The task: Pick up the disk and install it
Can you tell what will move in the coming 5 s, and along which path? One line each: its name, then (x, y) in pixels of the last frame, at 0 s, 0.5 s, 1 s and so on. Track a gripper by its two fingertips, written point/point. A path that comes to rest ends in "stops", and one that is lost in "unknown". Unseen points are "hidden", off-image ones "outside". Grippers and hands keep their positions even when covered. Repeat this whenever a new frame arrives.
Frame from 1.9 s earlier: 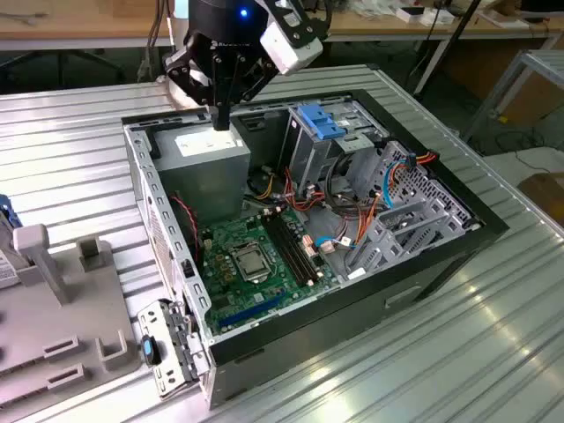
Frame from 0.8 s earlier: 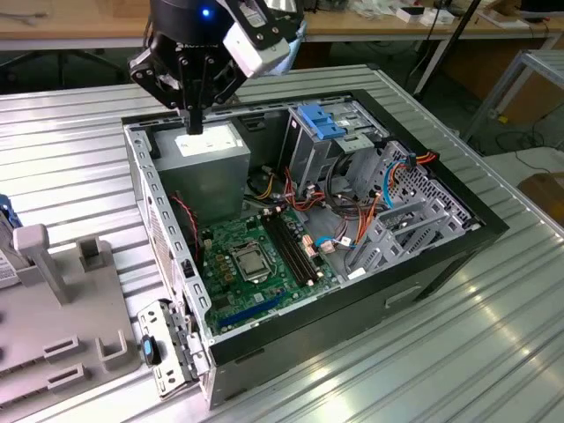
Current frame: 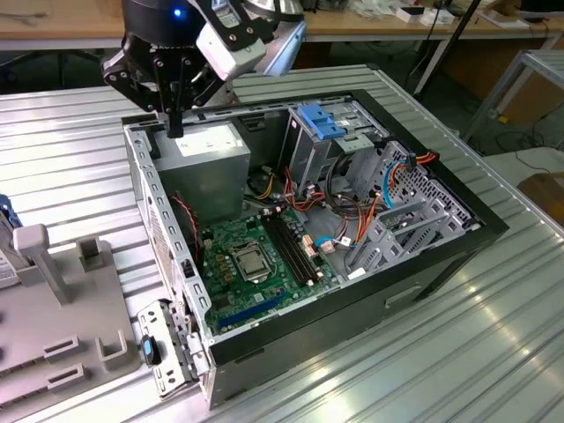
gripper: (179, 134)/(178, 134) (167, 136)/(167, 136) (155, 138)/(154, 138) (142, 140)/(142, 140) (131, 141)/(130, 141) (114, 141)/(114, 141) (95, 143)/(95, 143) (69, 146)/(68, 147) (45, 150)/(45, 150) (12, 155)/(11, 156) outside

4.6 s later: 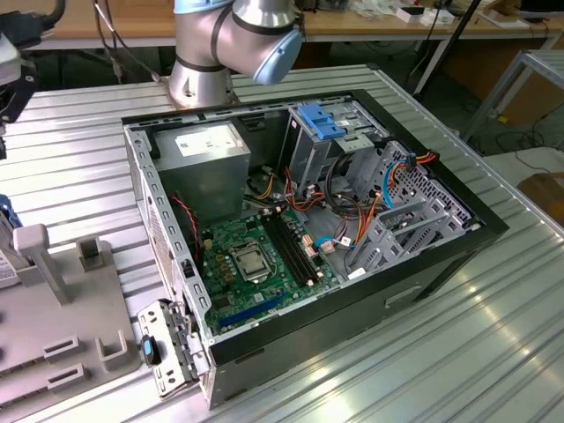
gripper: (5, 157)/(4, 157) outside outside outside outside outside outside stops

